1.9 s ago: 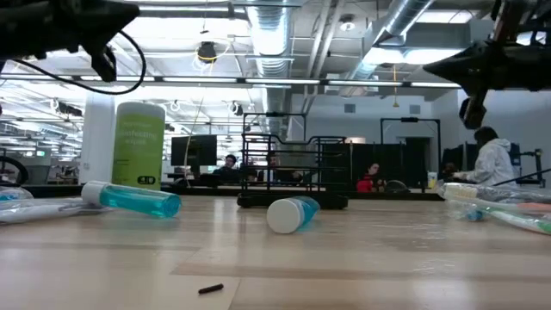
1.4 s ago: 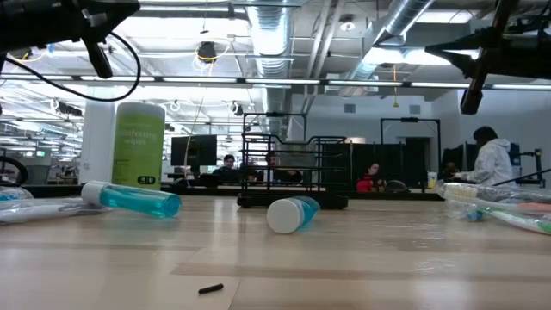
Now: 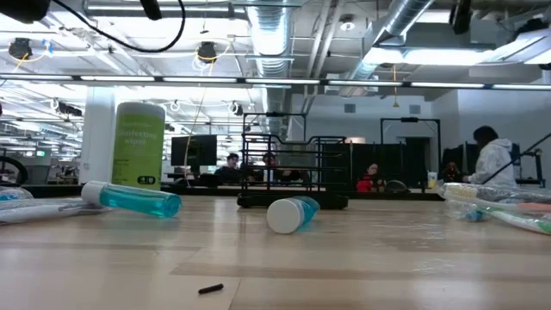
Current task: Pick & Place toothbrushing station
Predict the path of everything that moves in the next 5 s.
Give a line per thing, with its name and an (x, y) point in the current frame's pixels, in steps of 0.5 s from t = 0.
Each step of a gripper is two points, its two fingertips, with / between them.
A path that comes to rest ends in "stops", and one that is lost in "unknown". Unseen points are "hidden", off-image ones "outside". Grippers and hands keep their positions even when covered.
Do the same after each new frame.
robot's left gripper: outside (203, 6)/(203, 6) (230, 98)/(230, 98) (247, 135)/(247, 135) (246, 141)/(246, 141) (243, 146)/(243, 146) (241, 151)/(241, 151) (205, 103)/(205, 103) (135, 87)/(135, 87) (78, 150)/(76, 149) (102, 167)/(83, 157)
robot's right gripper: outside outside (381, 14)/(381, 14) (372, 26)/(372, 26) (372, 27)/(372, 27) (372, 27)/(372, 27) (372, 27)/(372, 27) (358, 11)/(358, 11) outside (318, 3)/(318, 3) (317, 4)/(317, 4)

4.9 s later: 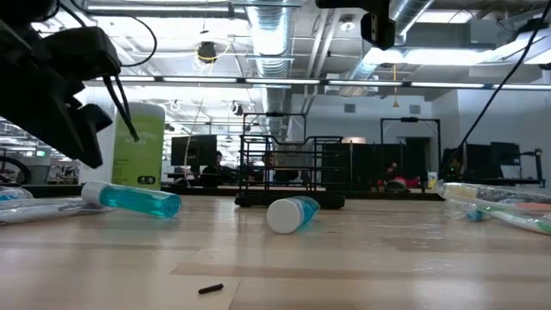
blue mouthwash bottle with white cap: (132, 199) (132, 199) (132, 199) (132, 199) (132, 199) (129, 200) (145, 186) (192, 145) (201, 148) (191, 176) (183, 199)
robot's left gripper: (98, 166)/(80, 157) (106, 166)/(83, 154) (131, 171)/(107, 162) (150, 193)/(121, 191) (136, 205)/(107, 205) (125, 207)/(102, 206) (134, 200)/(116, 196) (193, 148)/(184, 138) (199, 148)/(191, 138) (180, 181)/(173, 178) (173, 200)/(165, 197)
robot's right gripper: (317, 4)/(317, 4) (313, 17)/(313, 17) (310, 18)/(310, 18) (309, 20)/(309, 20) (310, 21)/(310, 21) (310, 22)/(310, 22) (309, 12)/(312, 31) outside/(315, 43) (290, 44)/(301, 80) (266, 79)/(280, 105) (274, 87)/(289, 111)

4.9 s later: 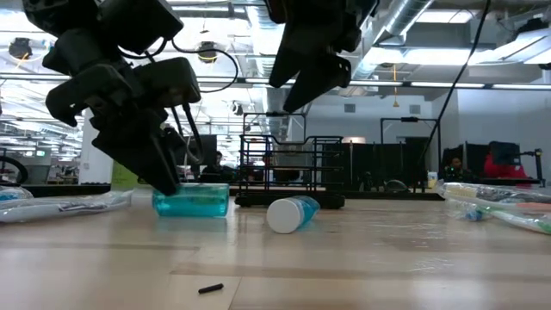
blue mouthwash bottle with white cap: (183, 199) (181, 200) (178, 201) (180, 194) (182, 187) (186, 172) (201, 129) (225, 84) (236, 71) stops
robot's left gripper: (173, 199)/(166, 197) (166, 206)/(157, 205) (160, 218)/(145, 220) (161, 221)/(141, 224) (160, 215)/(148, 217) (178, 182)/(168, 180) (193, 135)/(186, 126) (229, 89)/(225, 75) (227, 95)/(222, 83) stops
robot's right gripper: (273, 86)/(287, 110) (273, 89)/(288, 111) (272, 92)/(287, 113) (272, 93)/(288, 114) (272, 93)/(288, 114) (243, 71)/(260, 100) (243, 64)/(252, 87) (240, 67)/(252, 91) (228, 42)/(241, 80) (239, 50)/(248, 83) (242, 59)/(246, 74)

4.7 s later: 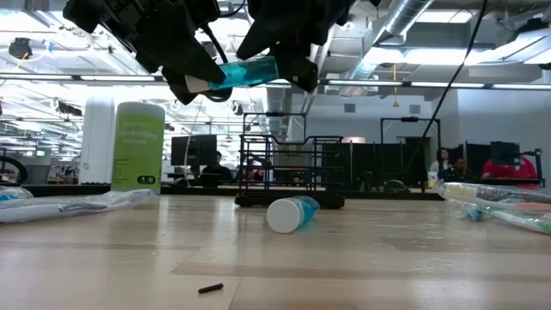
blue mouthwash bottle with white cap: (232, 74) (232, 71) (234, 70) (238, 65) (240, 64) (249, 67) (255, 52) (257, 17) (254, 4) (253, 6) (253, 12)
robot's left gripper: (228, 95)/(223, 83) (229, 92)/(225, 79) (232, 90)/(228, 77) (236, 85)/(232, 73) (236, 82)/(232, 69) (235, 80)/(231, 61) (233, 55)/(231, 28) (203, 32)/(201, 8) (203, 24)/(200, 1) (208, 36)/(206, 4) (220, 30)/outside
robot's right gripper: (240, 57)/(247, 80) (242, 57)/(246, 72) (238, 39)/(245, 74) (239, 47)/(245, 73) (243, 53)/(246, 67) (255, 61)/(258, 76) (259, 55)/(262, 71) outside/(259, 15) outside/(256, 4) (254, 2)/(256, 15) (254, 6)/(257, 19)

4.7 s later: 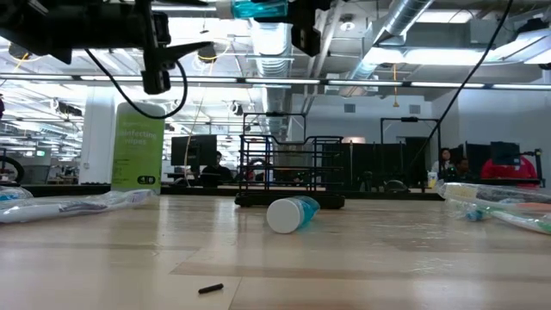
blue mouthwash bottle with white cap: (252, 8) (254, 15) (254, 15) (254, 17) (255, 18) (255, 15) (255, 16) (255, 16) (254, 24) (257, 43) (273, 64)
robot's left gripper: (211, 42)/(208, 5) (232, 28)/outside (233, 31)/outside (233, 31)/outside (233, 31)/(231, 1) (233, 25)/(231, 9) (233, 24)/(232, 9) (233, 25)/(232, 10) (231, 30)/(231, 15) (237, 40)/(238, 25) (257, 63)/(261, 52)
robot's right gripper: (254, 3)/(256, 17) (255, 8)/(257, 21) (255, 9)/(258, 22) (256, 12)/(258, 25) (256, 12)/(258, 25) (256, 12)/(258, 25) (253, 2)/(258, 32) outside/(260, 34) outside/(268, 21) outside/(299, 30) (323, 30)/(334, 61)

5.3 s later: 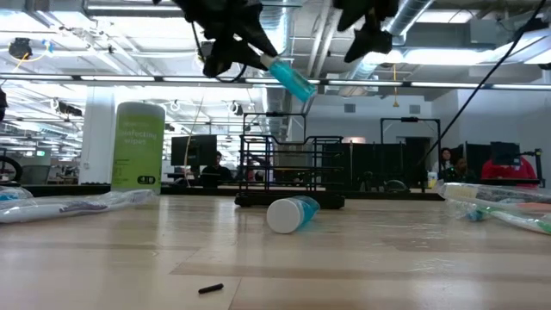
blue mouthwash bottle with white cap: (288, 77) (285, 96) (282, 114) (282, 123) (282, 125) (287, 139) (281, 153) (282, 155) (286, 157) (283, 165) (280, 166)
robot's left gripper: (270, 69)/(275, 59) (273, 86)/(278, 79) (276, 96)/(281, 91) (273, 110)/(278, 107) (273, 112)/(278, 108) (281, 118)/(286, 115) (272, 137)/(276, 136) (275, 137)/(278, 136) (280, 136)/(283, 134) (275, 147)/(277, 146) (268, 148)/(270, 147)
robot's right gripper: (339, 32)/(347, 60) (338, 1)/(346, 31) outside outside outside/(356, 1) outside/(356, 5) outside/(358, 10) outside/(357, 9) outside/(356, 13) outside/(353, 17) outside/(353, 17)

